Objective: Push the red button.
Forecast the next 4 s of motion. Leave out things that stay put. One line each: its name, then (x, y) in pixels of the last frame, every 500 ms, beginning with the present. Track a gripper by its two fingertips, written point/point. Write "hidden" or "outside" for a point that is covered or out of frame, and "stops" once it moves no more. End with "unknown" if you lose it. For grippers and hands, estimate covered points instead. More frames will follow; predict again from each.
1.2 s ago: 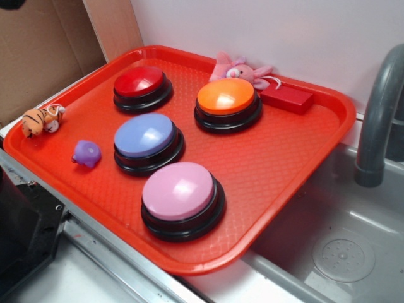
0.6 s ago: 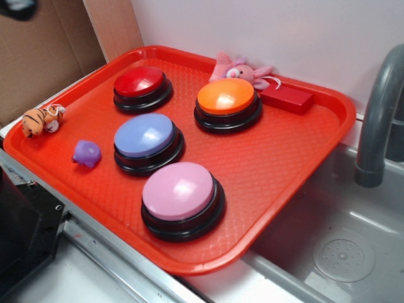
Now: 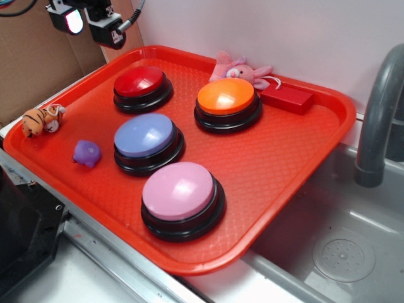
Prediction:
robot's right gripper: (77, 37)/(112, 48) (78, 37)/(112, 48) (124, 63)/(154, 76) (115, 63)/(146, 77) (108, 58)/(140, 70) (129, 71)/(160, 80) (107, 60)/(140, 71) (89, 48)/(124, 60) (86, 32)/(123, 43)

